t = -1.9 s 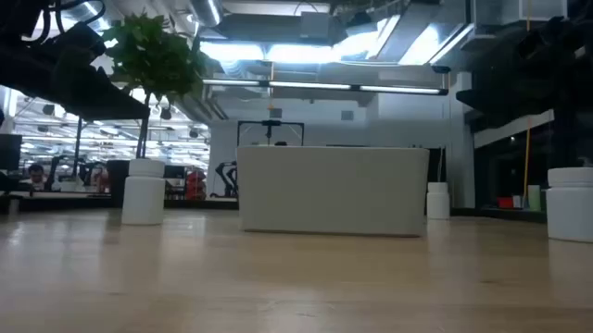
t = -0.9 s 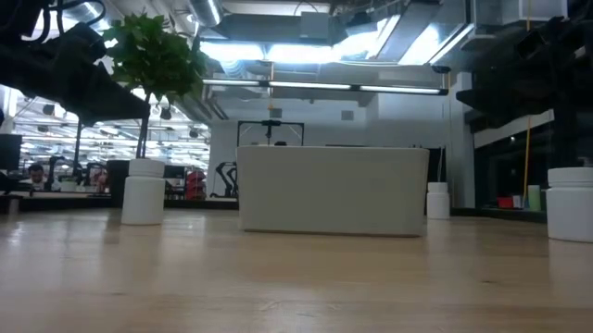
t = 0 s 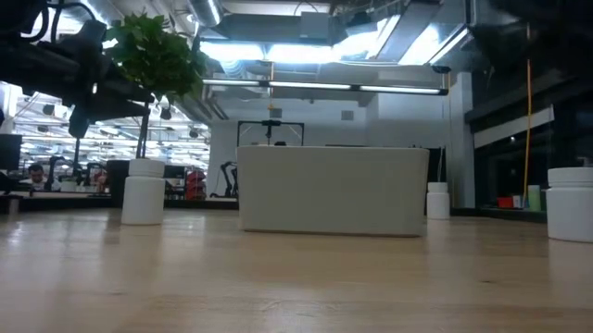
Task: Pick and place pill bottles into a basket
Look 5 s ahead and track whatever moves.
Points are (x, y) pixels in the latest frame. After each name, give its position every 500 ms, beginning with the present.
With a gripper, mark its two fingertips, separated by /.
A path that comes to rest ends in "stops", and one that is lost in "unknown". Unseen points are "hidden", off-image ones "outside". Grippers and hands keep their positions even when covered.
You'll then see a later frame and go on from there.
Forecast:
white pill bottle: (574, 205) (574, 205) (574, 205) (574, 205) (574, 205) (574, 205) (574, 205) (571, 204) (568, 202) (564, 200) (450, 85)
robot's left gripper: (151, 112)/(155, 102) (150, 112)/(154, 103) (158, 36)/(158, 22) outside (222, 31)/(226, 28) (213, 70)/(225, 60) (222, 76)/(235, 64) (229, 74)/(241, 59) (230, 72)/(241, 56) stops
robot's right gripper: outside/(473, 20) outside outside outside outside (567, 56)/(569, 82) (572, 121)/(588, 138) (580, 170)/(581, 171) outside/(591, 200) (577, 188)/(576, 189) (441, 39)/(441, 53)

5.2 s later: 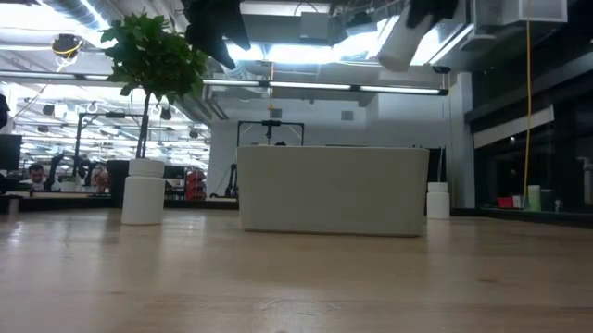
white pill bottle: (405, 39) (372, 79) hidden hidden hidden hidden hidden hidden hidden hidden hidden
robot's left gripper: (235, 68)/(249, 51) (222, 72)/(235, 61) (198, 53)/(214, 43) (200, 49)/(215, 39) (200, 47)/(215, 37) (200, 47)/(215, 38) (200, 46)/(214, 36) (198, 47)/(216, 37) (195, 49)/(216, 42) (204, 46)/(226, 36) (203, 47)/(225, 37)
robot's right gripper: (413, 27)/(414, 40) (377, 69)/(374, 75) (387, 146)/(384, 149) (382, 182)/(381, 183) (375, 175)/(376, 180) (349, 114)/(352, 121) (381, 93)/(390, 94) (424, 149)/(434, 147) (431, 176)/(442, 175) (428, 196)/(438, 193) (433, 200)/(442, 197)

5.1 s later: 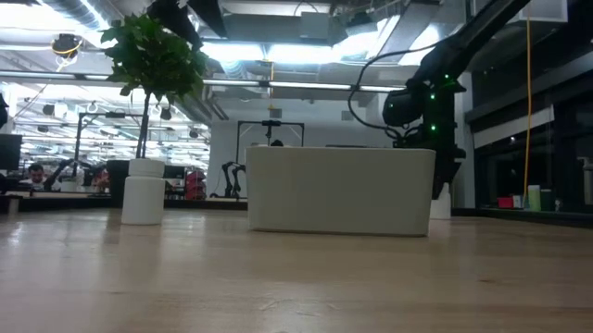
white pill bottle: (439, 201) (414, 160) (362, 81) (344, 54) hidden hidden hidden hidden hidden hidden hidden
robot's left gripper: (203, 47)/(225, 38) (203, 49)/(223, 41) (203, 47)/(220, 43) (204, 47)/(220, 44) (205, 47)/(220, 43) (205, 48)/(220, 43) (205, 47)/(220, 43) (227, 89)/(238, 83) (265, 157)/(278, 148) (269, 161)/(285, 159) (259, 171)/(274, 167)
robot's right gripper: (436, 199)/(443, 197) (416, 171)/(421, 171) (361, 29)/(358, 42) (341, 90)/(342, 99) (349, 179)/(350, 179) (343, 185)/(345, 185) (340, 149)/(347, 154) (352, 7)/(363, 20) (381, 5)/(389, 16) (387, 31)/(394, 40) (382, 26)/(390, 36)

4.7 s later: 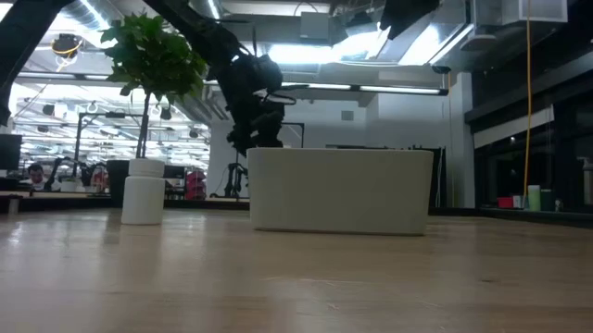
white pill bottle: hidden hidden hidden hidden (277, 142) (284, 91) (292, 27) (302, 107) (308, 155) hidden hidden
robot's left gripper: (261, 167)/(276, 165) (259, 177)/(274, 174) (259, 193)/(272, 191) (271, 188)/(277, 187) (270, 164)/(274, 161) (290, 29)/(292, 15) (290, 30)/(290, 14) (303, 114)/(304, 106) (307, 169)/(309, 168) (308, 175)/(310, 174) (304, 187)/(306, 185)
robot's right gripper: (384, 28)/(392, 38) (380, 25)/(389, 36) (380, 25)/(389, 36) (379, 25)/(389, 36) (380, 25)/(388, 35) (384, 35)/(392, 41) (394, 27)/(403, 35) outside/(419, 13) outside/(429, 7) outside/(433, 8) outside/(435, 9)

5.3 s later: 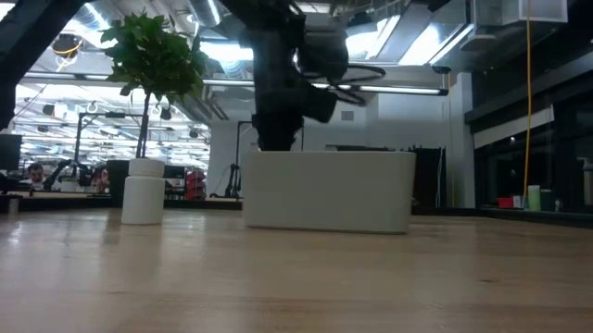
white pill bottle: (144, 192) (144, 192) (144, 192) (144, 192) (144, 192) (144, 192) (146, 191) (189, 117) (256, 70) (285, 116) (288, 147)
robot's left gripper: (282, 184)/(283, 181) (267, 87)/(271, 69) (180, 64)/(175, 42) (130, 142)/(121, 125) (153, 175)/(152, 158) (154, 192)/(158, 176) (149, 193)/(150, 182) (195, 130)/(197, 113) (258, 61)/(256, 42) (293, 123)/(290, 110) (292, 155)/(287, 145)
robot's right gripper: outside/(435, 9) outside/(434, 8) outside/(430, 5) outside/(427, 3) stops

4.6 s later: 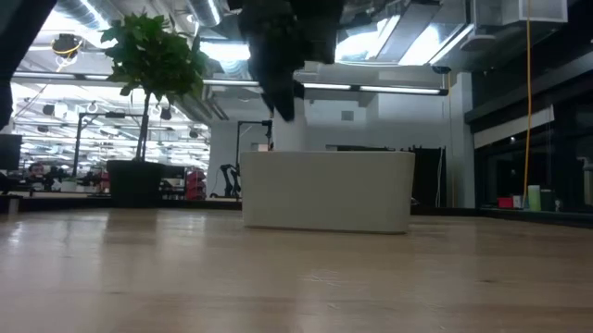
white pill bottle: (289, 129) (288, 152) hidden hidden hidden hidden hidden hidden hidden hidden hidden
robot's left gripper: (293, 133)/(290, 122) (293, 156)/(288, 146) (295, 161)/(289, 152) (275, 187)/(268, 182) (272, 185)/(262, 177) (260, 128)/(245, 111) (258, 41)/(254, 13) (255, 21)/(256, 3) (256, 28)/(254, 13) stops
robot's right gripper: outside/(425, 2) outside/(425, 2) outside/(425, 2) outside/(425, 2) outside/(425, 2) outside outside outside outside outside outside

